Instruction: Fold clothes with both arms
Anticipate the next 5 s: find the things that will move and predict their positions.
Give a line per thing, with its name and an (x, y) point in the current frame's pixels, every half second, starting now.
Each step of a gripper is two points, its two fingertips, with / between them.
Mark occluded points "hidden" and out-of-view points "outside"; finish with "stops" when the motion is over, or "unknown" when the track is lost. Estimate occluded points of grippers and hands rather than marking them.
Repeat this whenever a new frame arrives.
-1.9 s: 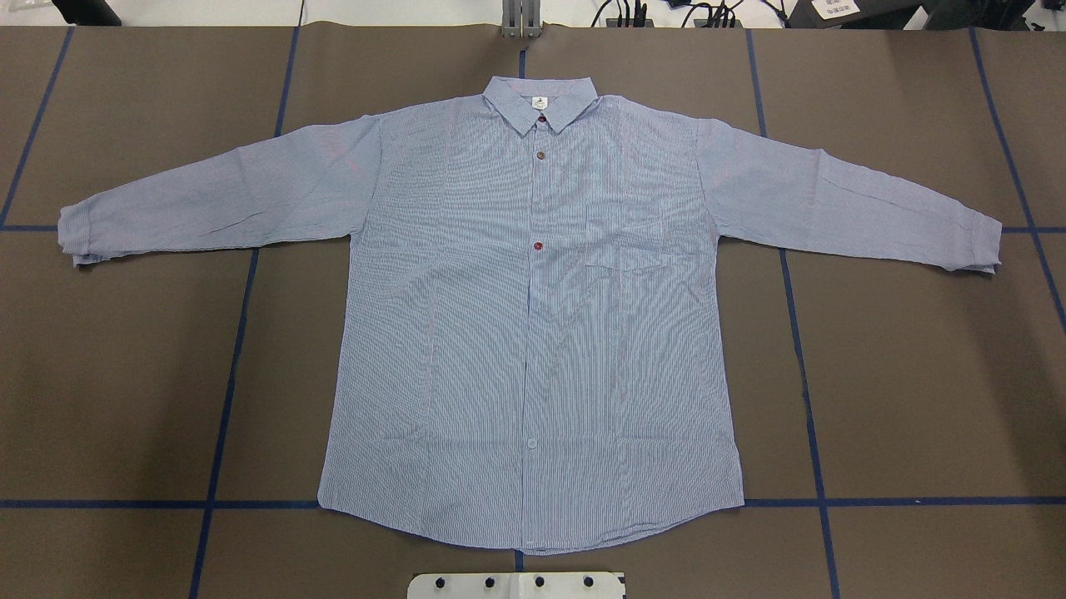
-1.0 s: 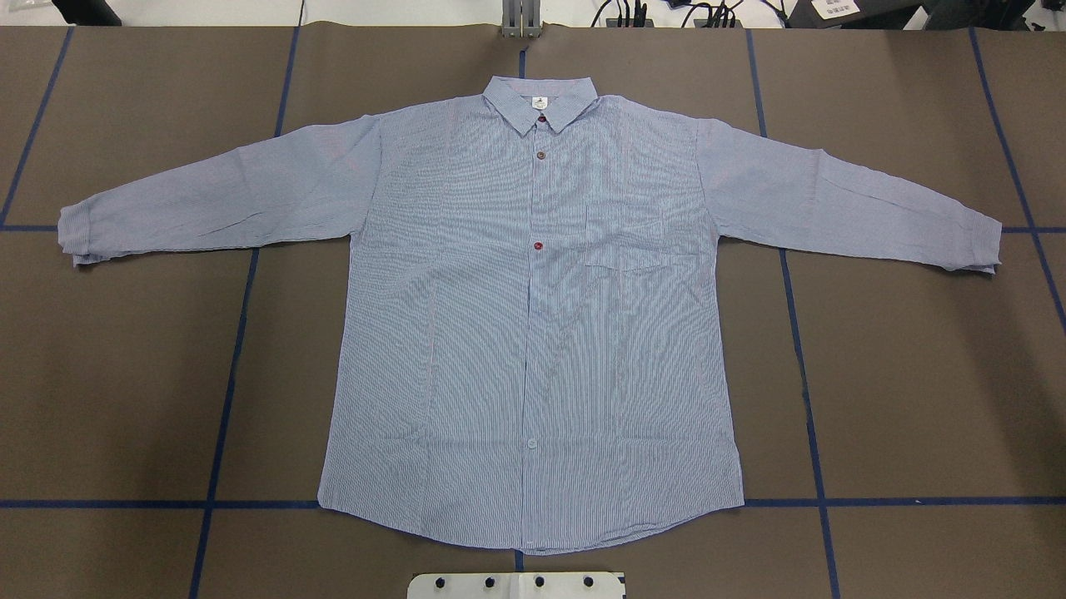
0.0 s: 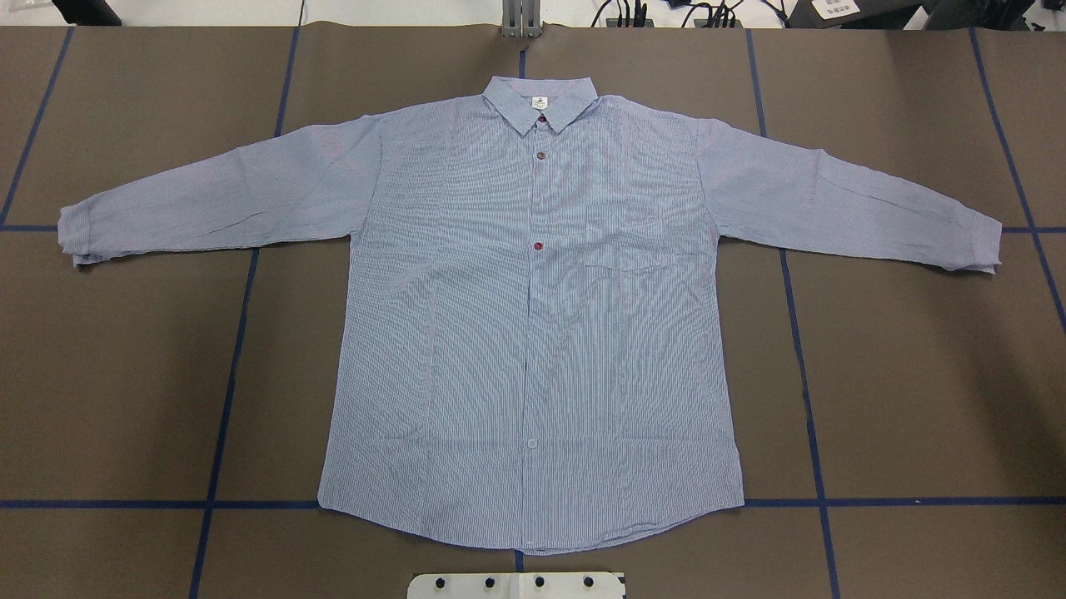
blue striped shirt: (531, 299) (531, 299) (531, 299) (531, 299) (531, 299) (531, 299) (531, 299) (530, 299) (522, 298) (505, 304) (500, 307)
robot's right gripper: outside (1028, 213)/outside (996, 243)/(1044, 238) (978, 257)/(1016, 256) (980, 263)/(1014, 262) (978, 264)/(1009, 263) (974, 258)/(983, 258) (963, 243)/(964, 243) (897, 154)/(897, 154) (680, 102)/(681, 102) (519, 67)/(520, 67)

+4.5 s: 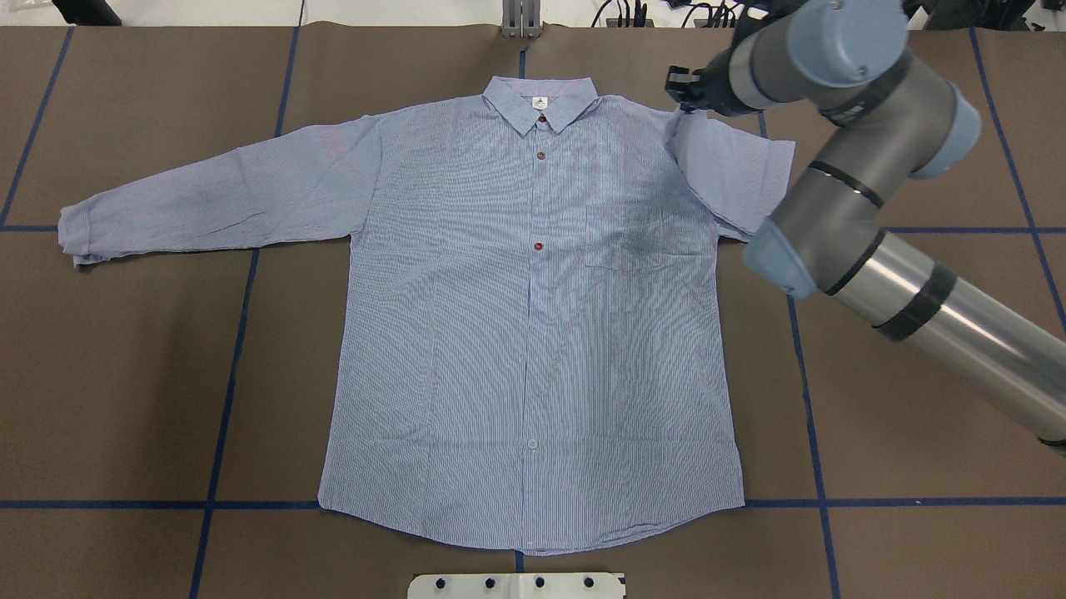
robot's left gripper: outside outside outside outside outside outside/(38, 161) (24, 191)/(74, 185) (39, 234)/(82, 225) (63, 248)/(102, 241) (77, 247)/(99, 243) (87, 246)/(88, 246)
robot's right gripper: (673, 101)/(674, 101) (515, 67)/(516, 67) (438, 108)/(439, 108) (382, 119)/(423, 125) (418, 90)/(485, 96) (612, 68)/(684, 66) (833, 68)/(906, 55) (918, 69)/(989, 55) stops

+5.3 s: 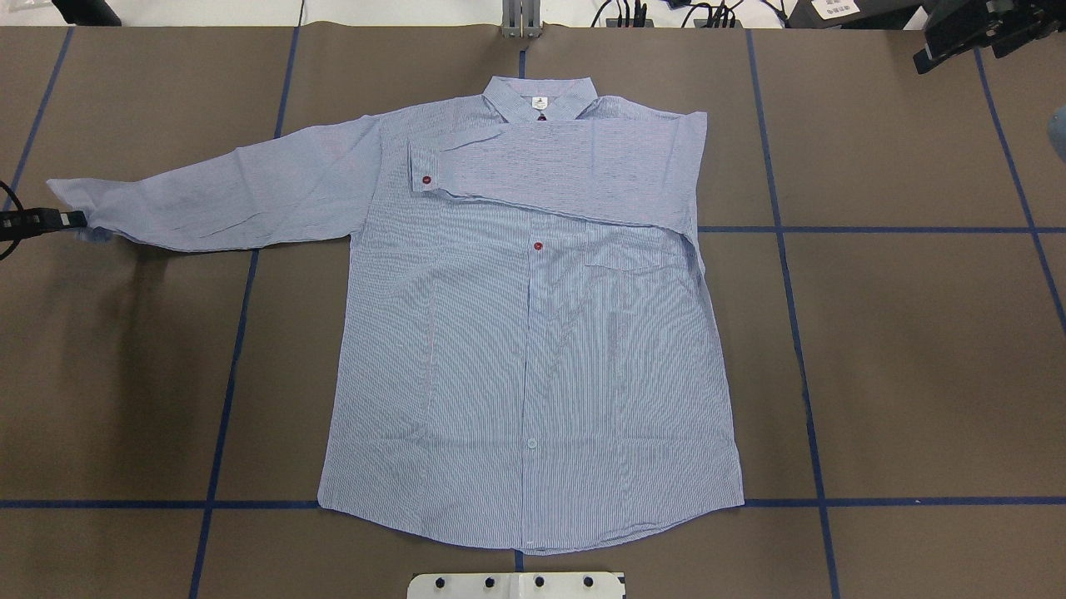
blue striped shirt: (491, 310) (507, 313) (518, 318) (527, 323) stops
robot's left gripper: (87, 216)/(88, 216) (175, 129)/(176, 128) (370, 73)/(371, 73) (527, 91)/(528, 91) (584, 142)/(588, 142) (591, 155)/(652, 148) (529, 174)/(593, 177) (368, 221)/(436, 235) (264, 300)/(331, 309) (275, 412)/(340, 412) (291, 465)/(348, 464)
robot's right gripper: (920, 66)/(991, 51) (921, 66)/(992, 52) (920, 67)/(992, 52) (922, 67)/(994, 54) (922, 68)/(994, 55) (916, 67)/(989, 55) (819, 110)/(895, 109) (700, 255)/(778, 263) (688, 375)/(765, 382) (695, 406)/(771, 413) (693, 411)/(769, 417)

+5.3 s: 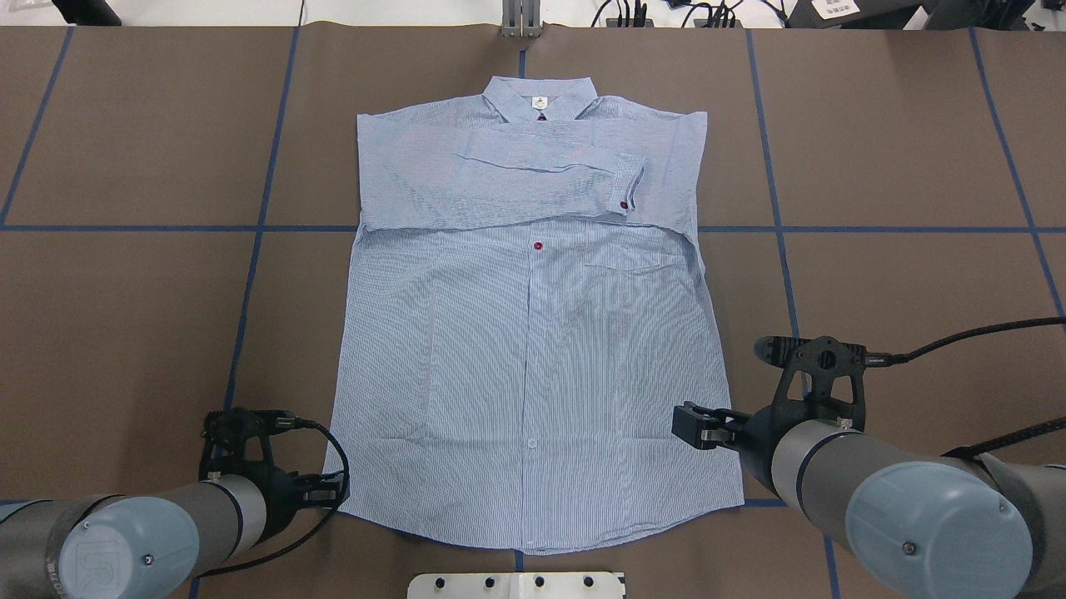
robot's left gripper: (299, 477)/(344, 477) (307, 483)/(344, 483) (318, 489)/(348, 489) (319, 491)/(348, 492) (337, 491)/(337, 491) (341, 490)/(341, 490) (347, 484)/(348, 484) (352, 475)/(353, 475) stops
robot's right gripper: (688, 411)/(764, 418) (685, 411)/(761, 418) (685, 414)/(760, 420) (684, 414)/(760, 420) (683, 419)/(759, 425) (704, 439)/(773, 442) (746, 456)/(812, 460) (737, 472)/(781, 476) (722, 479)/(752, 483) (720, 492)/(748, 496) (723, 497)/(745, 500)

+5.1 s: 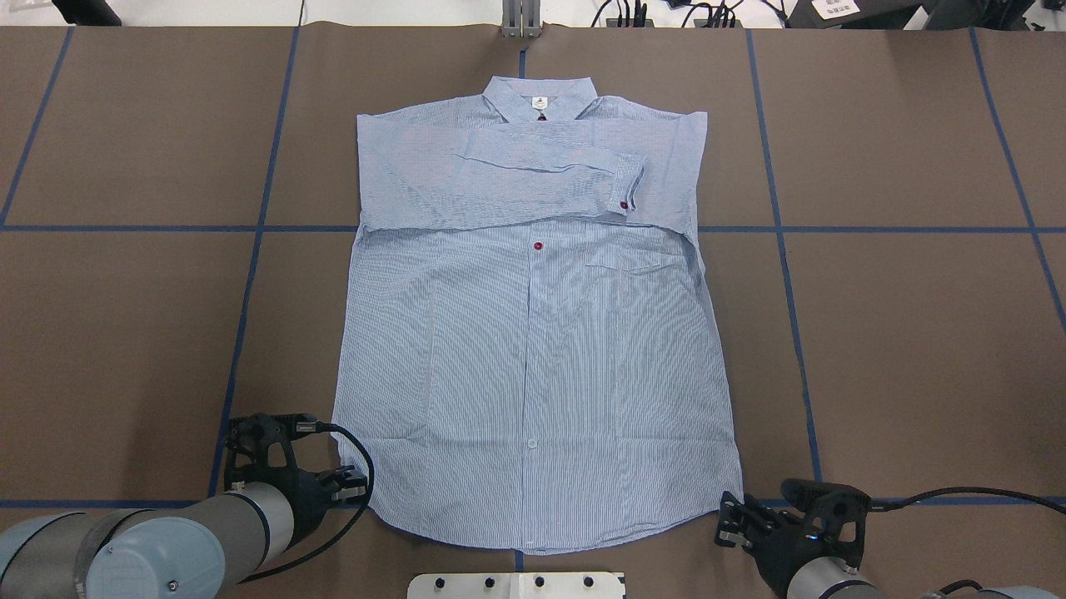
blue striped shirt: (531, 326) (531, 326) (531, 334) (520, 376) (514, 346) (513, 287) (513, 266) (513, 260) stops
robot's left gripper: (352, 471)/(352, 471) (353, 472)/(354, 472) (358, 475)/(359, 475) (295, 503)/(296, 503) (290, 411)/(291, 411) (300, 260)/(301, 260) (294, 185)/(294, 185) (348, 166)/(348, 166) (348, 153)/(349, 153) (324, 131)/(335, 133) (309, 137)/(365, 151)
robot's right gripper: (724, 497)/(744, 499) (732, 495)/(734, 495) (731, 461)/(732, 461) (769, 442)/(770, 443) (742, 388)/(744, 388) (710, 242)/(711, 242) (706, 158)/(707, 159) (660, 145)/(660, 145) (658, 142)/(659, 143) (670, 133)/(672, 133) (646, 122)/(686, 130)

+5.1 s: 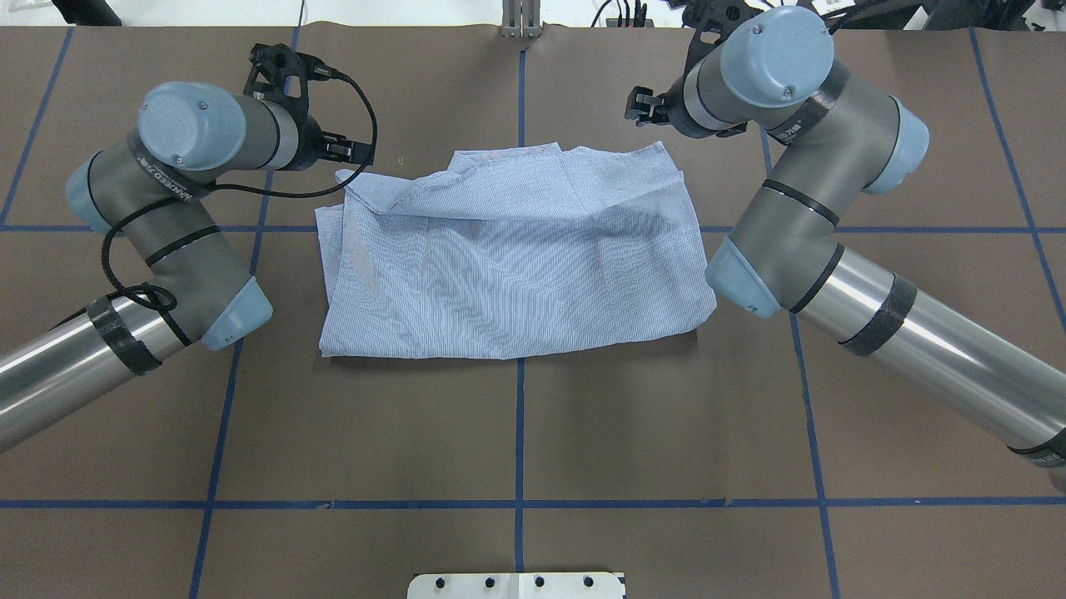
robot's left gripper: (311, 138)/(367, 152) (349, 160)/(404, 176) (393, 202)/(434, 217) (409, 208)/(423, 213) (408, 183)/(409, 183) (414, 148)/(417, 149) (387, 132)/(426, 147) (397, 159)/(435, 177) (406, 178)/(437, 194) (424, 188)/(427, 190) (431, 174)/(431, 174)

